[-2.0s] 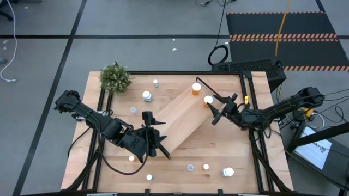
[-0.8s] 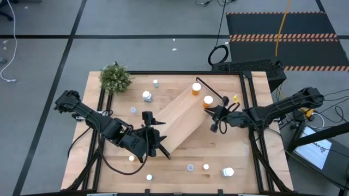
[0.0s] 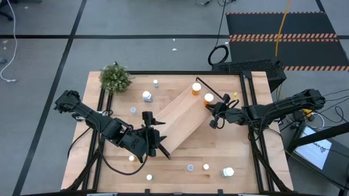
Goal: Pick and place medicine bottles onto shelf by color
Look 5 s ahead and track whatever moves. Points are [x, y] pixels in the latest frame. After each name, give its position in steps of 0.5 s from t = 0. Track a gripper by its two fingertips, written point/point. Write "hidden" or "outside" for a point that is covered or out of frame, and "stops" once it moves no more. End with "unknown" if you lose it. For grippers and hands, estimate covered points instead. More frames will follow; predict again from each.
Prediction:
robot's left gripper: [166, 123]/[167, 135] [166, 124]/[167, 136] [164, 124]/[165, 136] [153, 123]/[154, 136] [144, 121]/[147, 133] [133, 114]/[137, 125] [125, 104]/[130, 113] [128, 105]/[134, 112] [127, 104]/[134, 109] [130, 105]/[136, 111] [131, 106]/[137, 112]
robot's right gripper: [205, 106]/[206, 105] [209, 107]/[209, 107] [211, 107]/[211, 107] [211, 110]/[211, 110] [211, 112]/[211, 112] stops

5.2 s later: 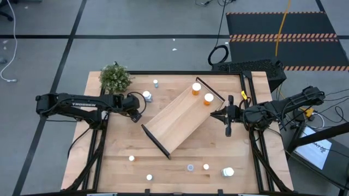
robot's left gripper: [132, 107]/[136, 111] [132, 108]/[136, 111] [134, 108]/[137, 112] [136, 100]/[139, 104] [143, 93]/[146, 97] [160, 94]/[161, 100] [172, 93]/[170, 99] [177, 97]/[173, 102] [180, 97]/[176, 102] [185, 104]/[180, 108] [187, 107]/[182, 110]
robot's right gripper: [210, 115]/[210, 114] [210, 115]/[210, 114] [210, 115]/[210, 114] [210, 115]/[210, 114] [210, 115]/[210, 114] [210, 115]/[210, 114] [210, 115]/[210, 114] [210, 115]/[210, 114] [199, 113]/[200, 112] [188, 111]/[192, 101] [183, 113]/[186, 102]

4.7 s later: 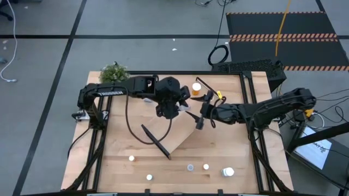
small pale blue bottle: [183, 107] [184, 108] [184, 108] [185, 105] [188, 101] [188, 101] [188, 100] [188, 101] [188, 101] stops
robot's left gripper: [187, 106]/[182, 109] [187, 107]/[181, 110] [187, 106]/[182, 111] [188, 104]/[181, 113] [187, 96]/[184, 108] [187, 96]/[185, 106] [187, 94]/[185, 104] [187, 95]/[186, 105] [187, 96]/[186, 103] [186, 98]/[184, 104] [184, 96]/[182, 102]
robot's right gripper: [185, 111]/[190, 99] [183, 112]/[185, 103] [183, 111]/[185, 104] [183, 111]/[185, 104] [185, 104]/[188, 97] [185, 103]/[189, 96] [185, 103]/[189, 96] [185, 103]/[189, 96] [185, 103]/[189, 97] [186, 109]/[191, 99] [201, 110]/[205, 99]

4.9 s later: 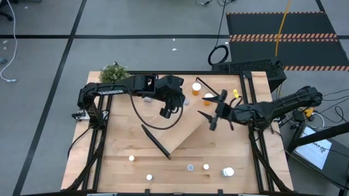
small pale blue bottle: [185, 102] [184, 94] hidden hidden hidden hidden hidden [185, 99] stops
robot's left gripper: [184, 97]/[182, 103] [183, 90]/[181, 96] [183, 90]/[180, 96] [184, 93]/[181, 99] [184, 94]/[181, 99] [186, 93]/[182, 100] [187, 94]/[183, 102] [183, 88]/[180, 97] [169, 104]/[168, 115] [159, 119]/[159, 129] [150, 113]/[152, 123]
robot's right gripper: [197, 111]/[202, 99] [207, 105]/[212, 94] [207, 105]/[212, 94] [207, 105]/[212, 94] [207, 105]/[212, 94] [207, 105]/[212, 94] [207, 105]/[212, 94] [207, 105]/[212, 94] [203, 113]/[207, 103] [192, 139]/[193, 127] [192, 163]/[192, 151]

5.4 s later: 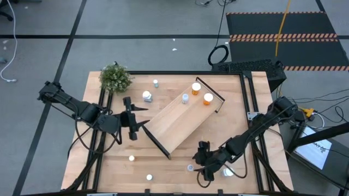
small pale blue bottle: [190, 168] [190, 168] [190, 168] [190, 168] [190, 167] [191, 164] [197, 148] [195, 124] [194, 112] stops
robot's right gripper: [194, 171]/[193, 159] [192, 173]/[189, 162] [190, 173]/[187, 164] [190, 171]/[188, 166] [188, 170]/[187, 164] [189, 168]/[188, 162] [196, 153]/[194, 146] [194, 125]/[194, 119] [193, 113]/[193, 107] stops

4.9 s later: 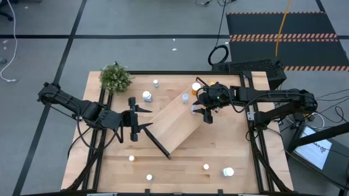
robot's left gripper: [153, 112]/[153, 123] [153, 112]/[153, 123] [153, 112]/[153, 123] [153, 112]/[153, 123] [153, 112]/[153, 123] [153, 113]/[153, 123] [150, 113]/[150, 124] [149, 99]/[150, 109] [148, 87]/[149, 96] [144, 85]/[147, 93] [144, 88]/[147, 96]
robot's right gripper: [193, 111]/[193, 105] [193, 111]/[193, 104] [194, 111]/[194, 104] [195, 110]/[195, 103] [196, 110]/[196, 103] [198, 120]/[198, 112] [201, 130]/[201, 121] [200, 125]/[201, 117] [200, 118]/[200, 110] [197, 113]/[198, 105] [197, 113]/[198, 105]

